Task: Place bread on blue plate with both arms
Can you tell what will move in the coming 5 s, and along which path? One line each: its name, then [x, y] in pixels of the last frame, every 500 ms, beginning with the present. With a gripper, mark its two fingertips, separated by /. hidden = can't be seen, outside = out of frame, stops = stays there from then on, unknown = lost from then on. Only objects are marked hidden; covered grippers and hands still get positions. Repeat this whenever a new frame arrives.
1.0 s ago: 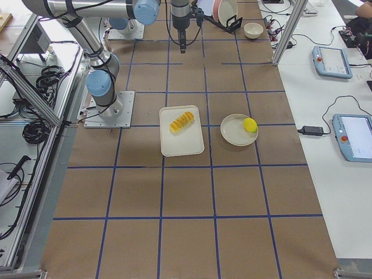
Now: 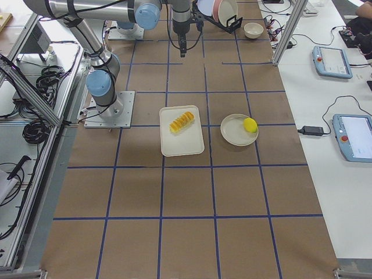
ridged yellow bread: [182, 121] [182, 121] [182, 121] [182, 121] [182, 121] [181, 113] [181, 101] [180, 88] [177, 72] [173, 57] [174, 57]
left gripper: [183, 58]/[183, 54] [187, 87]/[185, 84] [188, 104]/[185, 100] [190, 119]/[185, 113] [189, 124]/[185, 119] [188, 116]/[185, 111] [188, 103]/[186, 99] [186, 90]/[185, 86] [181, 74]/[181, 70] [177, 59]/[177, 55] [177, 59]/[177, 55]

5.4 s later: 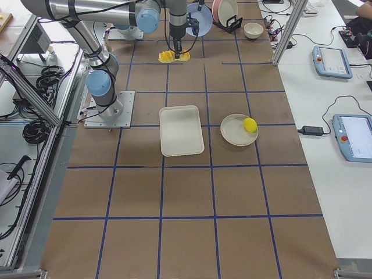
ridged yellow bread: [174, 56] [176, 59] [178, 61] [182, 63] [200, 60] [207, 58] [205, 63] stops
blue plate: [198, 20] [200, 33] [201, 45] [202, 58] [203, 63] stops
left gripper: [177, 59]/[177, 55] [180, 61]/[180, 57] [182, 63]/[182, 59] [186, 65]/[186, 60] [203, 62]/[203, 58] [211, 61]/[210, 56] [209, 65]/[208, 60] [211, 60]/[210, 56] [208, 62]/[207, 58] [201, 60]/[200, 56] [194, 57]/[194, 53]
right gripper: [199, 10]/[199, 8] [201, 24]/[201, 21] [202, 37]/[202, 34] [204, 49]/[204, 46] [206, 48]/[206, 45] [203, 37]/[203, 34] [198, 28]/[198, 25] [195, 24]/[195, 21] [192, 18]/[192, 15] outside outside

